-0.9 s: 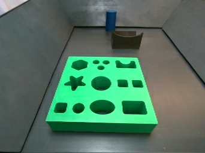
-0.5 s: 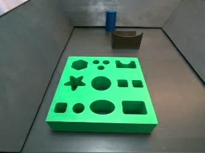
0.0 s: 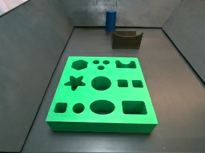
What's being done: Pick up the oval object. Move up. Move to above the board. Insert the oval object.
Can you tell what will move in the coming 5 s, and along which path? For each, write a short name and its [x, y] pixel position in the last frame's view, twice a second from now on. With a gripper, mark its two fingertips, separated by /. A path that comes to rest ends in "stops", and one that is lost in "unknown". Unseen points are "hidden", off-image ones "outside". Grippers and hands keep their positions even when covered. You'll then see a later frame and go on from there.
blue oval peg: [111, 21] [111, 21] [111, 21] [111, 21] [110, 21] [110, 21] [110, 21] [111, 12] [111, 5] [110, 2] [110, 1]
gripper: [117, 6]/[98, 6] [124, 9]/[106, 8] [125, 15]/[108, 14] [121, 20]/[105, 19] [116, 21]/[107, 20] [115, 21]/[108, 20] [115, 21]/[108, 20] [116, 12]/[109, 11] [116, 4]/[108, 3] outside outside

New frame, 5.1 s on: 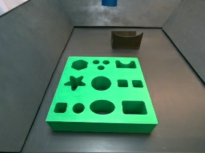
blue oval peg: [110, 1] [107, 0] hidden hidden [103, 6] [106, 19] [110, 40] [109, 59] [104, 75] [101, 87] [102, 93]
gripper: outside outside outside outside outside [122, 14]/[99, 13] [126, 41]/[103, 40] [120, 63]/[99, 61] [115, 80]/[95, 77] [110, 93]/[92, 90] [113, 95]/[94, 92]

